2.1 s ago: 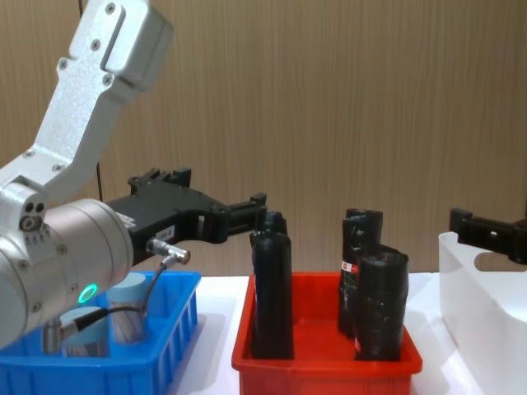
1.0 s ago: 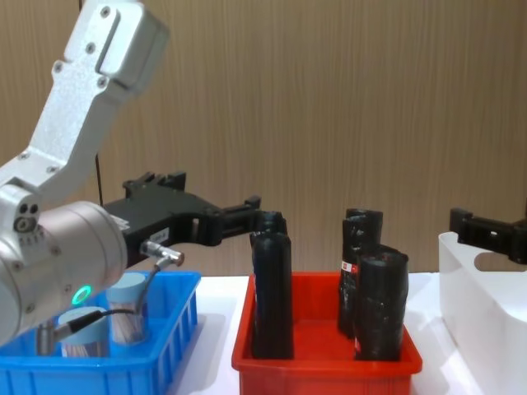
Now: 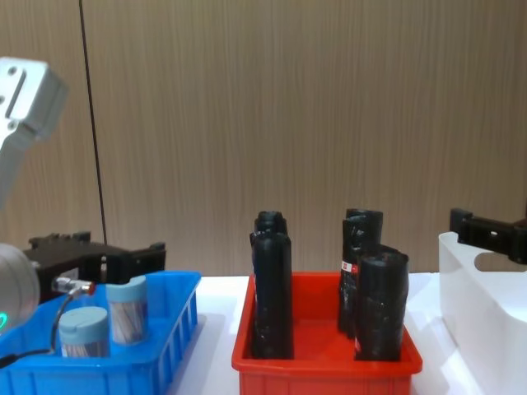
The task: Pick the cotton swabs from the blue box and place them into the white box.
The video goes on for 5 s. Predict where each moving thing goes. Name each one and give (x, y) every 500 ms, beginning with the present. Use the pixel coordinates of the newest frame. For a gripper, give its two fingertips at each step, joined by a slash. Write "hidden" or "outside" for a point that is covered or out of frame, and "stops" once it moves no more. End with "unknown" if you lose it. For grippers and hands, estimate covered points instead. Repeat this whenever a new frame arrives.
clear swab jar with light blue lid: (85, 342) (85, 342) (85, 342) (85, 342) (85, 342) (85, 339) (88, 321) (100, 275) (136, 233) (183, 215) (236, 211)
left gripper: (84, 240)/(159, 254) (68, 259)/(138, 269) (52, 278)/(116, 285) (47, 295)/(107, 300) (58, 309)/(116, 314) (67, 318)/(121, 324) (74, 300)/(115, 305) (81, 248)/(127, 257) (114, 206)/(161, 215) (164, 186)/(203, 194) (220, 180)/(251, 183)

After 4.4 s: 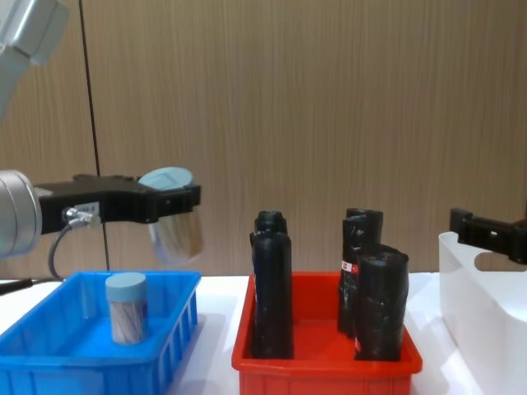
clear swab jar with light blue lid: (172, 216) (225, 212) (278, 209) (316, 209) (329, 215) (333, 217) stops
left gripper: (152, 187)/(194, 196) (209, 181)/(241, 185) (266, 175)/(289, 175) (306, 173)/(324, 171) (319, 178)/(338, 176) (322, 180)/(341, 178) stops
right gripper: (456, 220)/(525, 206) (456, 220)/(525, 206) (456, 220)/(525, 206) (456, 220)/(525, 206) (454, 219)/(524, 204) (446, 215)/(514, 193) (438, 219)/(494, 188) (431, 227)/(470, 191) (402, 233)/(433, 195) (369, 238)/(398, 200) (345, 243)/(375, 203)

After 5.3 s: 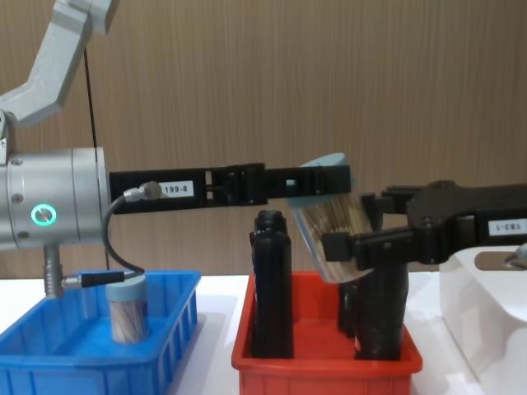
clear swab jar with light blue lid: (334, 218) (334, 218) (332, 218) (330, 216) (385, 211) (440, 206) (496, 201) (522, 204) hidden hidden hidden
left gripper: (324, 180)/(343, 179) (324, 180)/(343, 179) (324, 180)/(343, 179) (320, 180)/(348, 179) (320, 180)/(348, 179) (320, 180)/(348, 179) (319, 180)/(348, 179) (319, 180)/(348, 179) (319, 180)/(348, 179) (318, 182)/(347, 181) (292, 195)/(341, 203)
right gripper: (330, 247)/(362, 206) (316, 250)/(351, 211) (314, 244)/(343, 216) (312, 241)/(342, 214) (367, 234)/(407, 207) (423, 227)/(473, 201) (477, 218)/(516, 196) (513, 224)/(525, 207) (521, 238)/(525, 223) (519, 243)/(525, 230) (498, 247)/(525, 231)

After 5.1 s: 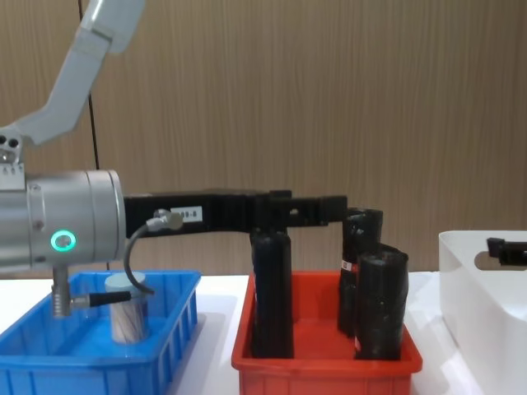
left gripper: (286, 198)/(340, 208) (262, 203)/(322, 221) (236, 201)/(303, 224) (208, 190)/(280, 216) (190, 180)/(265, 209) (185, 176)/(261, 206) stops
right gripper: (492, 248)/(525, 231) (471, 241)/(525, 223) (458, 228)/(525, 212) (456, 220)/(525, 206) (456, 220)/(525, 206) (456, 221)/(525, 207) (448, 230)/(519, 216) (433, 246)/(501, 234) (401, 269)/(465, 257) (379, 279)/(435, 267) (355, 276)/(408, 267)

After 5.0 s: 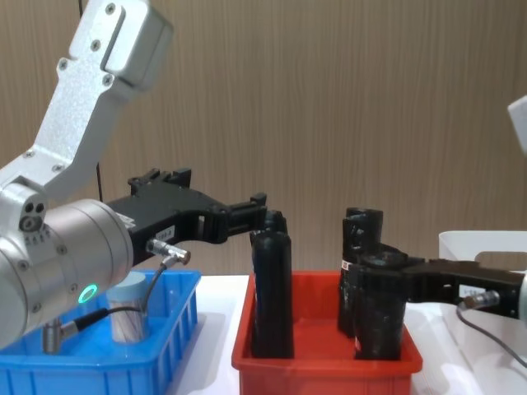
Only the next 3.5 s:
black garbage bag roll: (381, 312) (382, 312) (375, 301) (395, 223) (459, 149) (505, 162) (523, 226) (523, 290)
right gripper: (355, 276)/(408, 267) (354, 274)/(399, 267) (351, 251)/(394, 245) (373, 168)/(415, 164) (439, 95)/(484, 93) (489, 112)/(515, 109) (511, 144)/(525, 140) (509, 170)/(525, 164)

